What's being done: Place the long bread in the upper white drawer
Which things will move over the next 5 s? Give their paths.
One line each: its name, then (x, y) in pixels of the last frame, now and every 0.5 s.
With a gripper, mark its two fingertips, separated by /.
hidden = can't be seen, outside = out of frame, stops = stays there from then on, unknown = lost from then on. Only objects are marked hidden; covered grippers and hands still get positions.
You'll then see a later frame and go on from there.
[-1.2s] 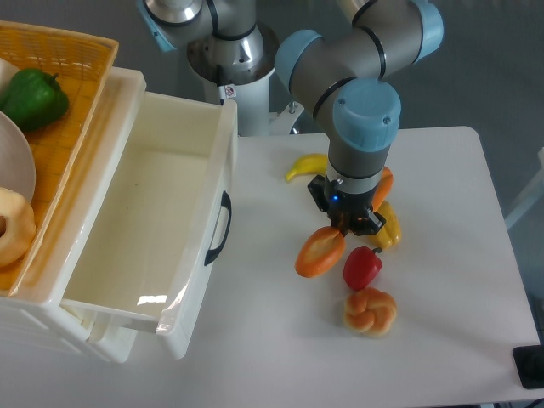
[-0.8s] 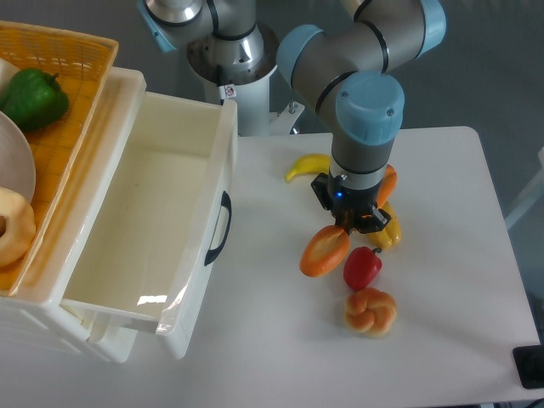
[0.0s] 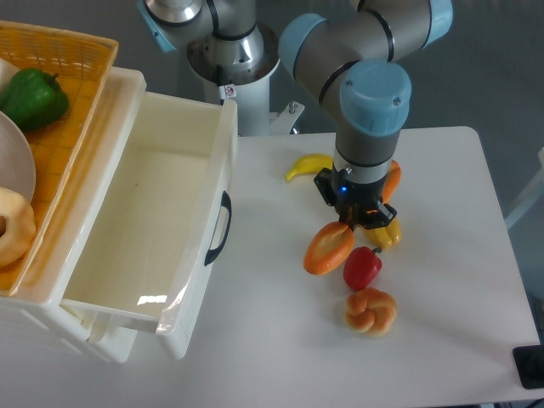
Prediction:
long orange baguette: (354, 217) (343, 199) (310, 180) (268, 162) (233, 149) (198, 136) (172, 156) (163, 169) (156, 177) (158, 199) (170, 242)
gripper: (349, 226)/(349, 226) (345, 198)/(345, 198) (309, 185)/(309, 185) (264, 151)/(264, 151) (229, 127)/(229, 127) (199, 134)/(199, 134) (169, 161)/(169, 161) (166, 173)/(164, 173) (171, 181)/(147, 174) (176, 186)/(130, 173) (178, 188)/(131, 175)

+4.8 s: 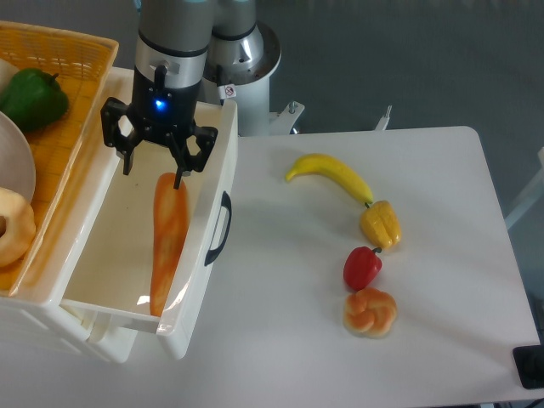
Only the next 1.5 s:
gripper: (176, 186)/(129, 173) (241, 190)/(191, 180) (306, 199)/(246, 192) (361, 204)/(304, 197)

